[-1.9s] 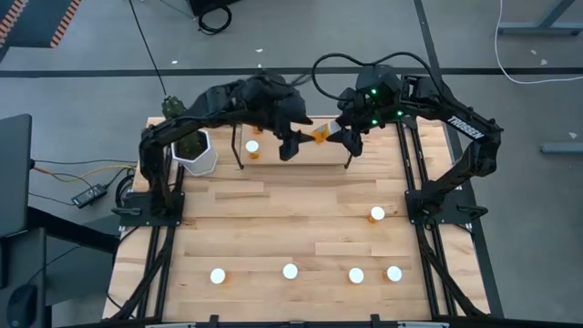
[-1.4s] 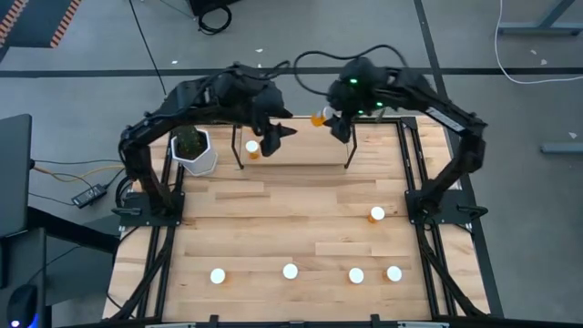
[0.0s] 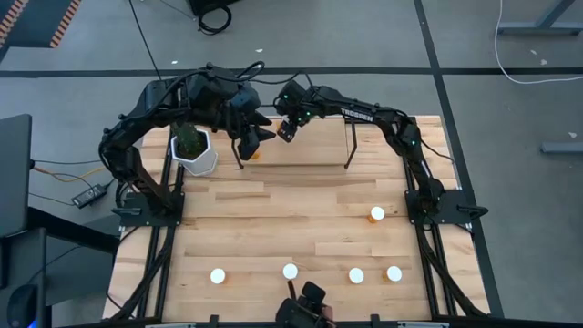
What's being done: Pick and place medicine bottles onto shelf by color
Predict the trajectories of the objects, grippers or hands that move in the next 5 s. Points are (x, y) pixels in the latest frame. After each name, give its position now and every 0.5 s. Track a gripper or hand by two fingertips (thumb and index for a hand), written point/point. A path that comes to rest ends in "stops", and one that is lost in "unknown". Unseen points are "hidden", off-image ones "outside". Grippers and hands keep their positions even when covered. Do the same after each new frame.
orange medicine bottle with white cap: (281, 125) hidden hidden hidden hidden hidden hidden hidden hidden (332, 124) hidden
hand on the right: (316, 323)/(327, 308) (355, 314)/(367, 296) (364, 313)/(374, 294) (363, 315)/(372, 295) (366, 313)/(376, 294) (367, 312)/(378, 293) (365, 309)/(374, 290) (365, 307)/(373, 287) (366, 306)/(376, 285) (370, 314)/(381, 294) outside
robot's right gripper: (283, 130)/(289, 121) (319, 124)/(325, 116) (331, 124)/(335, 114) (326, 133)/(329, 123) (329, 130)/(334, 121) (329, 129)/(335, 119) (329, 127)/(333, 118) (330, 128)/(331, 118) (331, 132)/(333, 118) (334, 127)/(339, 112) (322, 134)/(327, 118)

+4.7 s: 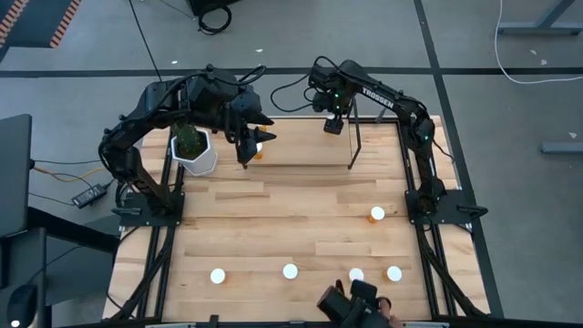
robot's left gripper: (273, 124)/(276, 137) (272, 123)/(274, 136) (269, 125)/(270, 139) (268, 126)/(269, 139) (266, 128)/(270, 139) (266, 129)/(270, 140) (266, 129)/(270, 140) (266, 129)/(269, 141) (265, 130)/(268, 142) stops
robot's right gripper: (334, 130)/(338, 115) (321, 143)/(330, 127) (357, 188)/(369, 174) (372, 213)/(384, 200) (369, 218)/(381, 207) (369, 217)/(381, 206) (369, 218)/(381, 208) (371, 220)/(383, 210) (369, 220)/(378, 213) (345, 206)/(351, 196) (326, 176)/(328, 164)

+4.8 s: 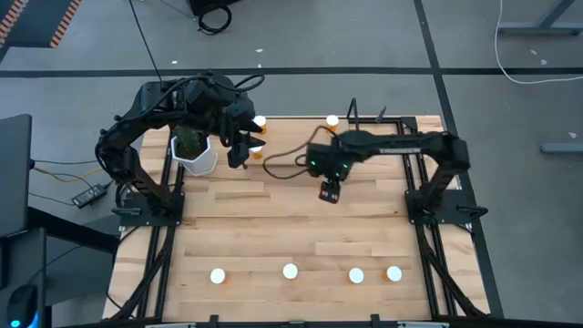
robot's left gripper: (262, 131)/(265, 143) (262, 132)/(265, 144) (260, 126)/(262, 139) (259, 126)/(262, 139) (259, 126)/(262, 139) (259, 126)/(262, 140) (255, 130)/(258, 143) (247, 177)/(248, 190) (217, 227)/(219, 241) (208, 261)/(208, 284) (212, 257)/(212, 281)
robot's right gripper: (327, 190)/(331, 179) (331, 160)/(334, 148) (337, 150)/(339, 138) (337, 157)/(339, 146) (334, 156)/(336, 144) (334, 153)/(336, 140) (331, 152)/(336, 139) (322, 186)/(325, 172) (318, 220)/(319, 203) (323, 240)/(329, 223) (324, 245)/(335, 230)

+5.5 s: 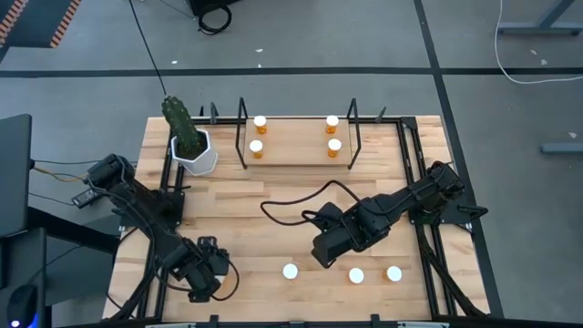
robot's left gripper: (216, 262)/(213, 286) (221, 262)/(218, 286) (222, 264)/(219, 284) (226, 261)/(226, 274) (250, 229)/(249, 241) (266, 166)/(267, 178) (274, 144)/(276, 155) (284, 124)/(286, 135) (282, 117)/(284, 128) stops
robot's right gripper: (326, 246)/(338, 232) (325, 244)/(337, 232) (324, 244)/(338, 232) (326, 244)/(338, 231) (338, 241)/(350, 228) (344, 200)/(356, 189) (339, 175)/(352, 164) stops

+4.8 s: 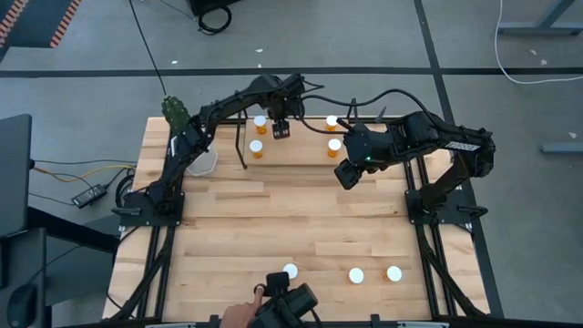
robot's left gripper: (281, 118)/(282, 129) (279, 119)/(281, 130) (282, 118)/(284, 131) (276, 119)/(279, 134) (275, 127)/(281, 143) (271, 150)/(275, 167) (234, 186)/(236, 204) (210, 207)/(212, 225) (205, 214)/(208, 232) (201, 223)/(201, 242) (195, 230)/(194, 250)
robot's right gripper: (339, 172)/(351, 162) (339, 172)/(351, 162) (339, 173)/(351, 162) (339, 173)/(351, 162) (339, 178)/(350, 164) (340, 203)/(350, 188) (310, 238)/(317, 223) (296, 234)/(299, 217) (268, 245)/(270, 227) (275, 278)/(279, 260) (283, 275)/(290, 252)

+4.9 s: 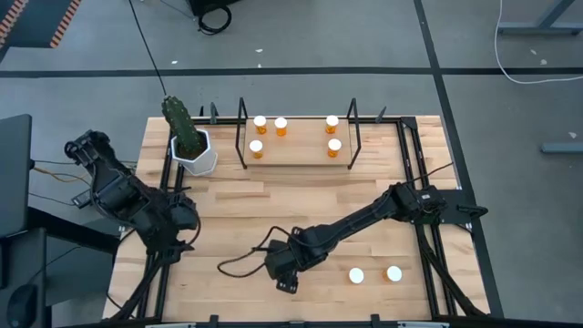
robot's left gripper: (195, 230)/(194, 249) (197, 229)/(197, 248) (198, 228)/(198, 247) (198, 228)/(198, 247) (198, 228)/(198, 247) (198, 228)/(199, 247) (198, 228)/(199, 247) (202, 220)/(207, 237) (208, 208)/(217, 223) (211, 204)/(221, 217) (211, 204)/(221, 217)
robot's right gripper: (283, 276)/(289, 253) (286, 285)/(293, 262) (284, 284)/(292, 261) (285, 282)/(293, 261) (286, 279)/(292, 264) (285, 268)/(291, 255) (275, 215)/(283, 204) (287, 159)/(296, 151) (295, 131)/(304, 124) (297, 127)/(307, 121) (297, 124)/(307, 118)

